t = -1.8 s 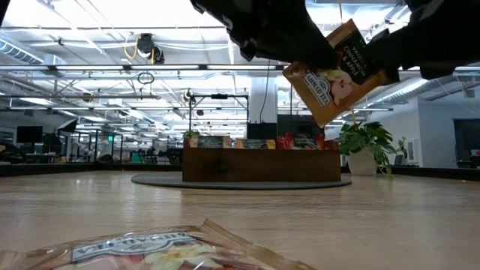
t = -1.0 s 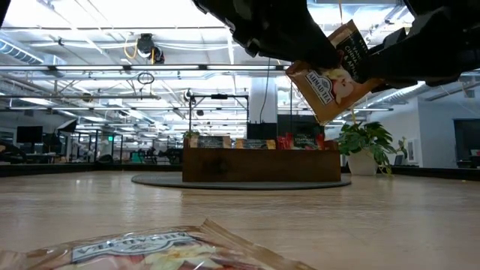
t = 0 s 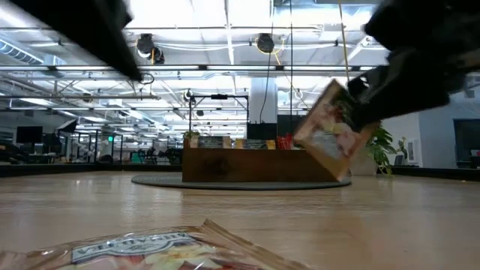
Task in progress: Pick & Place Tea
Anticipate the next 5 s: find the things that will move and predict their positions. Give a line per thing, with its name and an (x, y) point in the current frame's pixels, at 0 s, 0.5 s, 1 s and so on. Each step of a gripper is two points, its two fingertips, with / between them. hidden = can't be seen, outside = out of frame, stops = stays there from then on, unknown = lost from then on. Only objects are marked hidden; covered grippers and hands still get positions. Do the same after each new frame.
brown tea packet: (336, 129) (254, 70) (224, 127) (220, 137) (213, 147) (208, 147) (212, 130) (216, 117) (216, 133) (213, 128) (211, 117)
left gripper: (140, 77)/(137, 78) (95, 146)/(91, 144) (99, 143)/(95, 143) (81, 140)/(77, 141) (78, 140)/(73, 140) (79, 140)/(74, 140) (100, 133)/(96, 134) (117, 126)/(113, 128) (101, 127)/(96, 128) stops
right gripper: (349, 122)/(354, 121) (267, 62)/(269, 59) (232, 115)/(233, 112) (222, 123)/(223, 120) (207, 131)/(209, 128) (197, 130)/(200, 128) (208, 114)/(210, 112) (218, 103)/(220, 101) (208, 118)/(210, 116) (204, 110)/(206, 108) (208, 100)/(211, 98)

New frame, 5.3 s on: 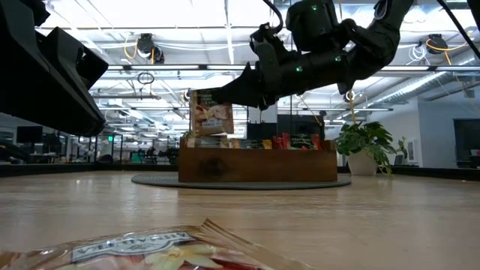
brown tea packet: (211, 112) (206, 119) (209, 141) (210, 150) (208, 151) (208, 155) (208, 155) (207, 155) (204, 156) stops
left gripper: (102, 129)/(97, 130) (102, 129)/(97, 130) (101, 130)/(97, 132) (105, 129)/(101, 131) (144, 134)/(140, 135) (192, 149)/(188, 149) (202, 157)/(197, 156) (195, 168)/(191, 167) (197, 169)/(192, 167) (198, 167)/(193, 165) (204, 153)/(199, 153)
right gripper: (212, 96)/(215, 94) (206, 103)/(209, 101) (211, 124)/(214, 123) (217, 138)/(220, 136) (227, 124)/(229, 121) (284, 108)/(287, 107) (316, 133)/(318, 131) (323, 140)/(321, 137) (323, 143)/(321, 139) (324, 142)/(322, 138) (326, 136)/(324, 133)

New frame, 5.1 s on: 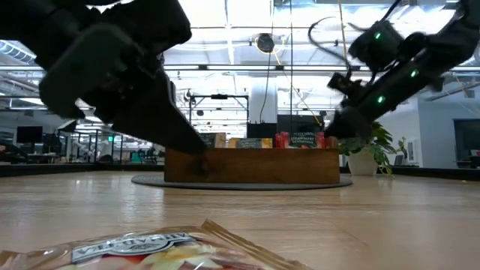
red tea packet: hidden hidden hidden hidden (478, 200) (477, 198) (467, 199) (452, 202) (394, 199) (347, 197) (347, 197)
left gripper: (205, 150)/(200, 150) (220, 126)/(216, 127) (228, 112)/(223, 113) (224, 112)/(219, 113) (231, 127)/(227, 128) (244, 139)/(239, 140) (245, 144)/(240, 145) (238, 151)/(233, 152) (259, 152)/(254, 153) (277, 157)/(273, 157) (283, 180)/(283, 178)
right gripper: (326, 135)/(325, 132) (422, 142)/(422, 139) (478, 146)/(478, 143) outside (451, 199)/(449, 194) (432, 155)/(429, 151) (432, 152)/(429, 148) (455, 196)/(451, 193) (385, 176)/(382, 172) (336, 162)/(334, 158) (371, 174)/(368, 171)

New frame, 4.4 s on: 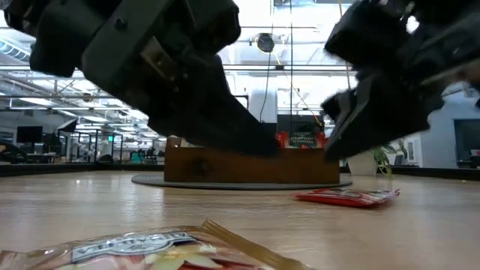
red tea packet: (347, 197) (347, 197) (347, 197) (348, 197) (357, 197) (354, 197) (354, 197) (379, 198) (382, 200) (385, 200) (394, 192)
left gripper: (276, 152)/(271, 153) (281, 176)/(281, 174) (287, 199)/(291, 195) (296, 200)/(301, 196) (336, 204)/(341, 200) (320, 203)/(324, 199) (301, 196)/(305, 192) (325, 197)/(330, 193) (334, 159)/(339, 154) (369, 201)/(374, 196) (365, 184)/(370, 178)
right gripper: (329, 160)/(327, 156) (364, 172)/(361, 168) (399, 184)/(395, 181) (389, 189)/(437, 186) (407, 191)/(451, 187) (402, 193)/(447, 187) (399, 193)/(440, 187) (388, 189)/(431, 188) (395, 190)/(433, 188) (399, 191)/(434, 189) (407, 183)/(429, 178)

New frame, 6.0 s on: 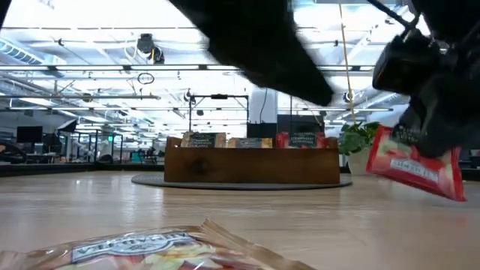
red tea packet: (416, 164) (377, 157) (338, 150) (299, 144) (298, 148) (298, 151) stops
left gripper: (325, 103)/(330, 97) (286, 88)/(292, 82) (248, 74)/(255, 67) (209, 59)/(217, 52) (212, 80)/(220, 73) (216, 101)/(223, 95) (220, 122)/(226, 116) (212, 125)/(218, 119) (204, 128)/(210, 122) (205, 127)/(212, 121) (244, 112)/(249, 107)
right gripper: (427, 154)/(409, 141) (387, 149)/(376, 140) (346, 145)/(342, 138) (306, 140)/(308, 137) (302, 117)/(305, 114) (297, 94)/(301, 91) (293, 71)/(297, 68) outside outside outside outside

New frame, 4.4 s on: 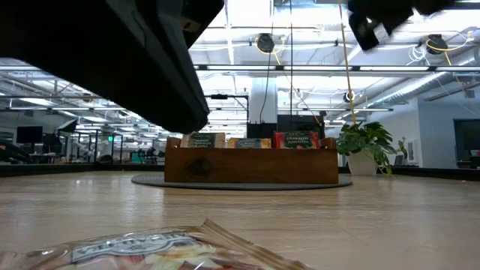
brown tea packet: (154, 256) (154, 256) (154, 256) (154, 256) (154, 256) (188, 249) (235, 235) (240, 209) (241, 203) (248, 194) (283, 204)
left gripper: (197, 130)/(204, 124) (237, 115)/(242, 109) (276, 100)/(280, 95) outside outside outside (190, 247)/(197, 240) (260, 152)/(265, 147) (213, 162)/(217, 157) (195, 193)/(202, 186) (227, 206)/(236, 200)
right gripper: outside outside outside outside (478, 81)/(478, 78) (473, 79)/(475, 75) (456, 80)/(462, 77) (418, 103)/(425, 99) (387, 120)/(393, 116) (382, 123)/(388, 119) (384, 126)/(390, 122)

